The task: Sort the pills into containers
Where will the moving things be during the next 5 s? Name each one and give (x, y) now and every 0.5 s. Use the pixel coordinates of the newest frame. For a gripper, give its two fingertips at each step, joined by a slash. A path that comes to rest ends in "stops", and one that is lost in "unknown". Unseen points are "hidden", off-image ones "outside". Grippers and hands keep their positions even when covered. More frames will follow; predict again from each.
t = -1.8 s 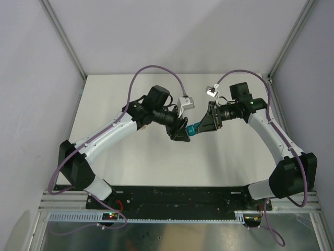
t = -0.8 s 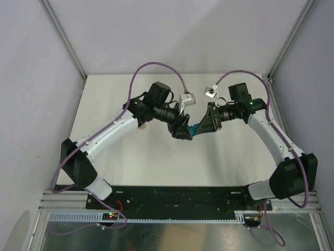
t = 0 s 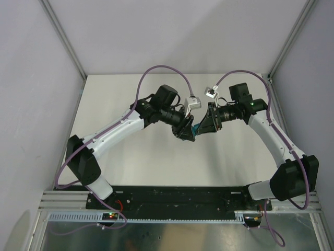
teal pill organizer: (192, 131) (193, 131) (192, 132) (192, 133) (192, 133) (192, 133) (192, 132) (189, 129) (185, 128) (179, 132) (180, 132)
robot's left gripper: (193, 135)/(195, 140) (194, 136)/(195, 140) (193, 134)/(196, 142) (188, 136)/(190, 143) (188, 137)/(189, 142) (186, 135)/(189, 144) (172, 120)/(179, 136) (150, 110)/(162, 125) (138, 107)/(153, 120) (134, 110)/(150, 122) (134, 111)/(150, 123)
robot's right gripper: (196, 132)/(196, 130) (196, 132)/(196, 130) (197, 133)/(197, 131) (197, 133)/(197, 131) (197, 133)/(197, 131) (197, 133)/(197, 131) (197, 133)/(198, 131) (196, 128)/(197, 126) (189, 128)/(190, 126) (182, 131)/(184, 131) (181, 133)/(183, 133)

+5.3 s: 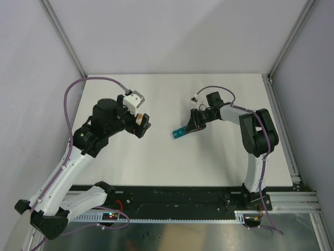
robot's left gripper: (134, 111)/(150, 123) (134, 111)/(150, 124) (134, 112)/(150, 124) (134, 112)/(150, 124) (134, 112)/(150, 124) (134, 112)/(150, 124) (134, 112)/(149, 124) (132, 112)/(148, 124) (124, 110)/(142, 120) (110, 111)/(130, 116) (98, 112)/(119, 114)
robot's right gripper: (184, 132)/(186, 132) (186, 133)/(188, 133) (187, 130)/(188, 130) (187, 130)/(189, 131) (187, 130)/(192, 132) (188, 129)/(193, 132) (189, 128)/(195, 131) (192, 126)/(203, 128) (203, 124)/(217, 122) (223, 122)/(240, 116) (236, 121)/(256, 116)

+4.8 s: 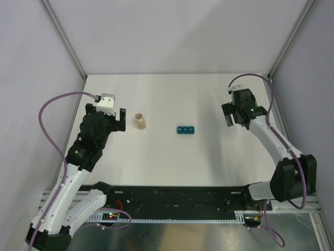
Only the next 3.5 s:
robot's left gripper: (101, 111)/(122, 114) (93, 118)/(115, 119) (90, 124)/(111, 122) (88, 124)/(109, 121) (91, 124)/(112, 122) stops
robot's right gripper: (233, 121)/(252, 115) (244, 124)/(264, 121) (248, 122)/(269, 121) (244, 127)/(266, 124) (245, 130)/(267, 128) (242, 131)/(264, 128) stops

